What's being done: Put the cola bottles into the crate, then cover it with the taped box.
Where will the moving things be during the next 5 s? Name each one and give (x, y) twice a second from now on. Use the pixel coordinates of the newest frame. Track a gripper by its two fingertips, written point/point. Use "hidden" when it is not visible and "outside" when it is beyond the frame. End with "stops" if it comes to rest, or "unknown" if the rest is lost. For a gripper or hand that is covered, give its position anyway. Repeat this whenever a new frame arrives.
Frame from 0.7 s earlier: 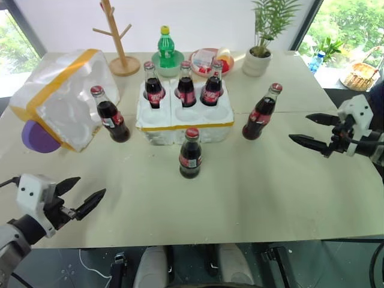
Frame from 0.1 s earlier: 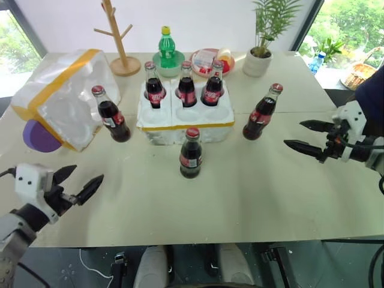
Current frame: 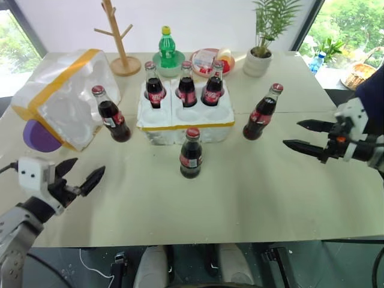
glass cola bottle: (112, 116) (112, 116) (111, 118) (108, 103) (124, 82) (153, 98) (153, 109) stops
glass cola bottle: (190, 155) (190, 155) (190, 155) (190, 155) (190, 155) (190, 155) (190, 155) (194, 129) (198, 103) (190, 92) (185, 106)
left gripper: (78, 158)/(106, 166) (93, 128)/(118, 137) (103, 113)/(126, 122) (108, 102)/(129, 113) (132, 88)/(146, 100) (147, 92)/(159, 108) (119, 95)/(127, 121) (130, 109)/(138, 135) (140, 122)/(148, 148) (143, 111)/(154, 137) (144, 106)/(157, 131)
right gripper: (296, 123)/(282, 141) (286, 116)/(282, 144) (275, 112)/(277, 145) (269, 114)/(268, 147) (267, 120)/(264, 150) (259, 129)/(252, 156) (235, 138)/(226, 163) (214, 120)/(203, 141) (193, 101)/(180, 118) (183, 92)/(169, 103) (201, 107)/(186, 119)

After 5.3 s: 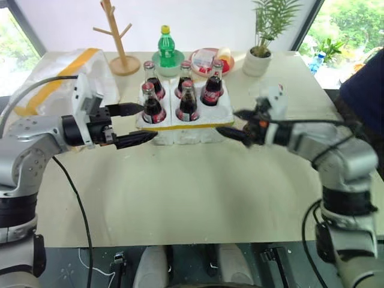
glass cola bottle: (261, 114) (261, 114) (253, 97) (242, 75) (223, 91) (218, 104) stops
white foam box with yellow tape and purple handles: (65, 100) (65, 100) (65, 100) (65, 100) (65, 100) (65, 100) (65, 100) (65, 100) (68, 95) (114, 30) (175, 50)
left gripper: (145, 107)/(158, 133) (166, 107)/(175, 134) (163, 106)/(172, 132) (158, 105)/(168, 131) (155, 104)/(166, 131) (119, 102)/(134, 128) (2, 140)/(31, 151) (43, 129)/(57, 145) (41, 119)/(49, 131) (74, 51)/(82, 64) (112, 57)/(114, 72)
right gripper: (233, 113)/(215, 128) (275, 122)/(251, 129) (258, 100)/(237, 106) (235, 77)/(219, 85) (215, 92)/(202, 101) (245, 86)/(226, 101) (253, 86)/(244, 112) (235, 98)/(232, 133) (240, 97)/(232, 128) (263, 94)/(252, 120) (269, 98)/(259, 122)

